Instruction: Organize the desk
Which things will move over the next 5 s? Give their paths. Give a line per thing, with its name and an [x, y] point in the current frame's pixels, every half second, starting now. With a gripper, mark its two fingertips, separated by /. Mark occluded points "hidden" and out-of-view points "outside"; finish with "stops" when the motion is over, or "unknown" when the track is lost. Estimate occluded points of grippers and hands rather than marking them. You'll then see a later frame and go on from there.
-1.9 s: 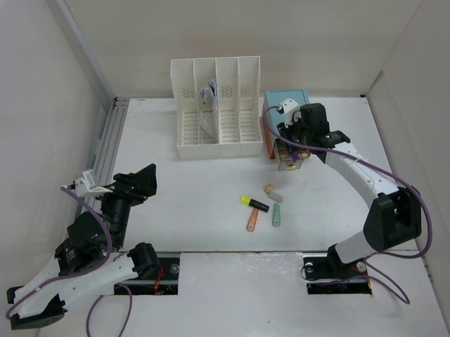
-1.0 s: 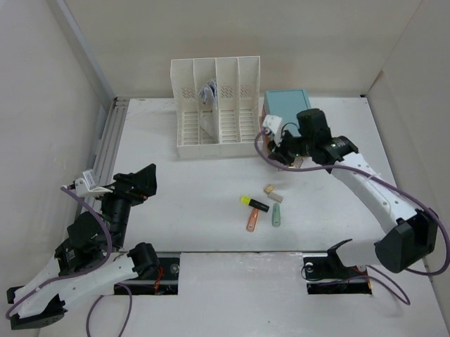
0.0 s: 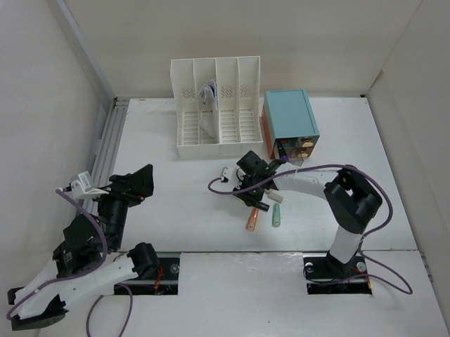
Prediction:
yellow-capped black highlighter: [255, 203] [256, 181] [284, 134] [286, 145] [288, 151] hidden [289, 147] hidden hidden hidden hidden
clear drawer with gold handle: [288, 157] [288, 157] [288, 157] [288, 157] [288, 157] [288, 155] [286, 149] [285, 142] stops
robot's left gripper: [129, 173]/[150, 164] [130, 173]/[151, 164] [130, 173]/[151, 164] [130, 173]/[151, 164] [130, 173]/[151, 164] [130, 173]/[151, 164] [130, 173]/[151, 164] [132, 172]/[154, 164] [233, 175]/[239, 175] [265, 164]/[278, 158] [281, 155]/[289, 149]
robot's right gripper: [248, 205]/[250, 199] [249, 180]/[251, 174] [278, 131]/[284, 127] [282, 142]/[287, 138] [284, 142]/[285, 142] [283, 173]/[283, 173] [288, 165]/[288, 165] [290, 150]/[290, 150] [308, 124]/[312, 122] [314, 122]/[314, 122] [318, 120]/[319, 120]

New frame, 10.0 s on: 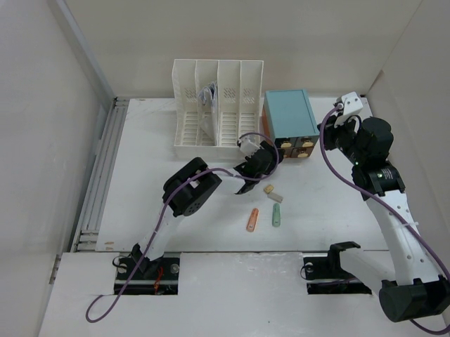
clear drawer with gold handle: [282, 152] [282, 152] [282, 152] [282, 152] [282, 152] [282, 152] [282, 152] [282, 153] [283, 155] [284, 163] [284, 165]
robot's left gripper: [272, 159]/[281, 152] [272, 158]/[282, 153] [275, 156]/[286, 151] [279, 157]/[286, 153] [278, 157]/[286, 154] [277, 158]/[285, 154] [279, 157]/[284, 154] [279, 158]/[285, 155] [281, 163]/[287, 160] [284, 176]/[290, 174] [287, 181]/[302, 177]

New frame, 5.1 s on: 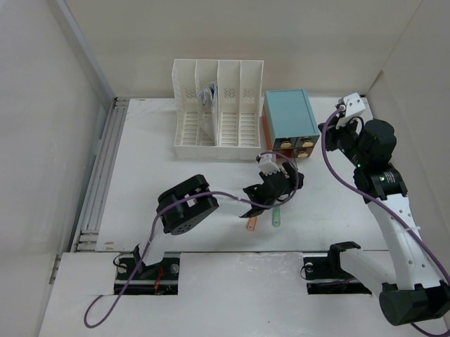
grey rectangular eraser: hidden [276, 197] [276, 197] hidden [276, 197] [276, 197] hidden hidden hidden [287, 163] [287, 163]
robot's left gripper: [287, 179]/[302, 175] [277, 183]/[279, 183] [201, 169]/[228, 180] [180, 181]/[189, 183] [179, 182]/[190, 185] [180, 181]/[191, 185] [223, 189]/[234, 193] [251, 184]/[266, 189] [259, 181]/[272, 188] [261, 182]/[271, 187] [265, 184]/[269, 186]
robot's right gripper: [319, 124]/[320, 123] [326, 128]/[333, 125] [280, 197]/[280, 185] [269, 201]/[273, 191] [272, 199]/[278, 188] [272, 195]/[274, 192] [275, 161]/[277, 158] [284, 160]/[286, 157] [280, 162]/[290, 153] [291, 146]/[302, 137] [296, 142]/[308, 133]

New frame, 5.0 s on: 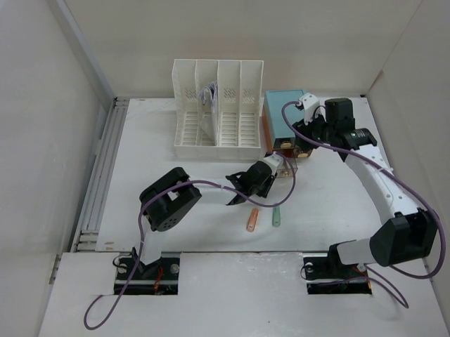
clear drawer with gold handle: [284, 165] [284, 165] [284, 165] [284, 165] [284, 165] [284, 165] [284, 165] hidden hidden hidden [282, 152]
robot's left gripper: [265, 184]/[269, 186] [263, 183]/[267, 185] [264, 173]/[269, 176] [283, 149]/[287, 151] [280, 155]/[291, 161] [268, 151]/[269, 151] [237, 199]/[254, 206] [228, 212]/[247, 218] [228, 214]/[246, 221] stops
robot's right gripper: [296, 142]/[308, 133] [296, 141]/[307, 133] [299, 138]/[312, 129] [307, 134]/[322, 126] [312, 132]/[327, 124] [325, 130]/[328, 129] [293, 174]/[293, 174] [281, 178]/[281, 178] [287, 156]/[287, 156] [284, 156]/[300, 140] [303, 164]/[320, 165]

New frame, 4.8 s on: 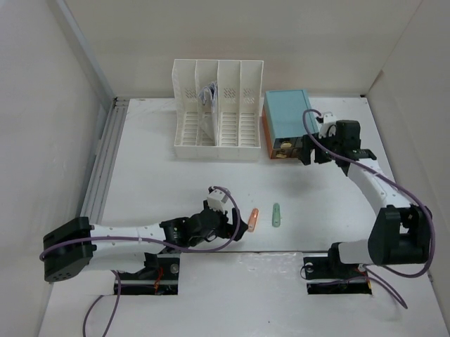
clear drawer with gold handle: [302, 152] [302, 152] [302, 152] [302, 152] [303, 153] [303, 156] [305, 161] stops
robot's left gripper: [228, 218]/[247, 225] [228, 217]/[246, 224] [227, 217]/[246, 224] [226, 218]/[245, 225] [225, 218]/[244, 225] [225, 218]/[244, 225] [224, 217]/[243, 224] [223, 217]/[243, 224] [228, 216]/[247, 223] [247, 217]/[258, 222] [251, 219]/[257, 222]
robot's right gripper: [299, 156]/[317, 152] [295, 164]/[308, 168] [296, 150]/[305, 156] [296, 152]/[304, 157] [298, 151]/[304, 155] [300, 162]/[306, 165] [301, 170]/[308, 173] [298, 174]/[311, 178] [290, 171]/[292, 170] [282, 154]/[285, 148] [294, 157]/[295, 152]

